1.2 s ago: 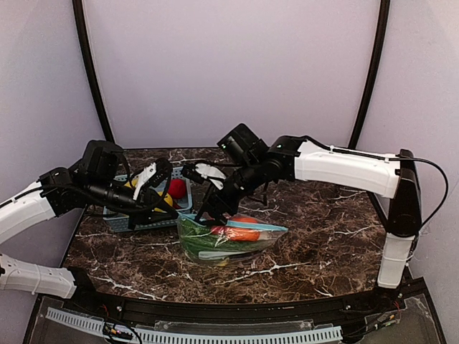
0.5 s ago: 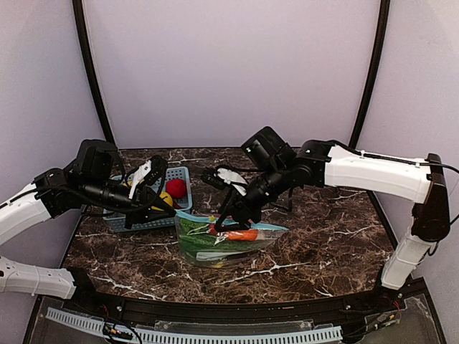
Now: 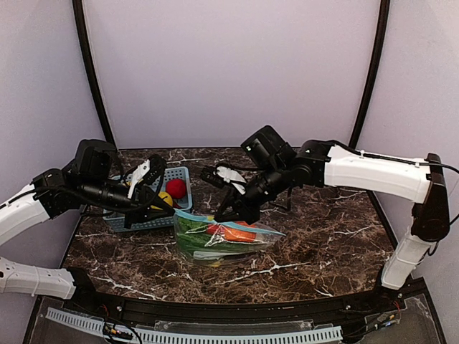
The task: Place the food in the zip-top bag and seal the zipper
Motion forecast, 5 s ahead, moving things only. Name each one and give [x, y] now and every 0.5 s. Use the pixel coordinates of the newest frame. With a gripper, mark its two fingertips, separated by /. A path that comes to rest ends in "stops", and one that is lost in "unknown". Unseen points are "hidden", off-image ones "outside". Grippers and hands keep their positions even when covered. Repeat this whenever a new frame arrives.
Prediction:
clear zip-top bag of food: [224, 238] [222, 237] [222, 239] [224, 243] [224, 243] [225, 244] [225, 244] [229, 240] [234, 237] [240, 230] [246, 223]
left gripper: [175, 210]/[174, 214] [172, 207]/[171, 211] [181, 179]/[185, 202] [209, 204]/[210, 217] [214, 209]/[212, 214] [213, 212]/[212, 216] [213, 212]/[212, 216] [207, 209]/[205, 214] [199, 207]/[198, 211] [204, 201]/[203, 205] [210, 195]/[209, 199]
right gripper: [214, 217]/[217, 221] [216, 213]/[219, 216] [217, 214]/[219, 218] [217, 214]/[219, 217] [216, 213]/[219, 216] [217, 213]/[219, 217] [217, 213]/[219, 217] [221, 209]/[224, 214] [226, 207]/[229, 211] [234, 197]/[237, 201] [242, 186]/[245, 191]

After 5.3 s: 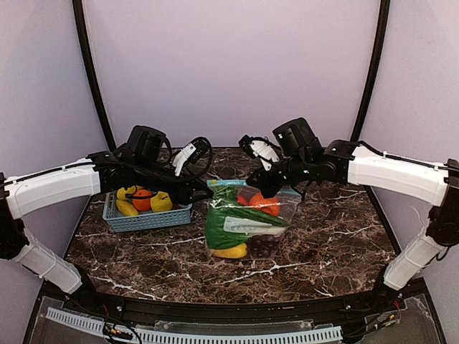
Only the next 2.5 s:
clear zip-top bag of food: [249, 219] [255, 208] [257, 211] stops
left gripper: [213, 191]/[212, 196] [182, 169]/[180, 172] [150, 163]/[148, 167] [131, 164]/[129, 170] [115, 166]/[113, 174] [103, 168]/[101, 177]
right gripper: [246, 181]/[250, 185] [258, 173]/[262, 178] [266, 170]/[271, 177] [289, 170]/[295, 180] [318, 170]/[323, 186] [339, 170]/[345, 190]

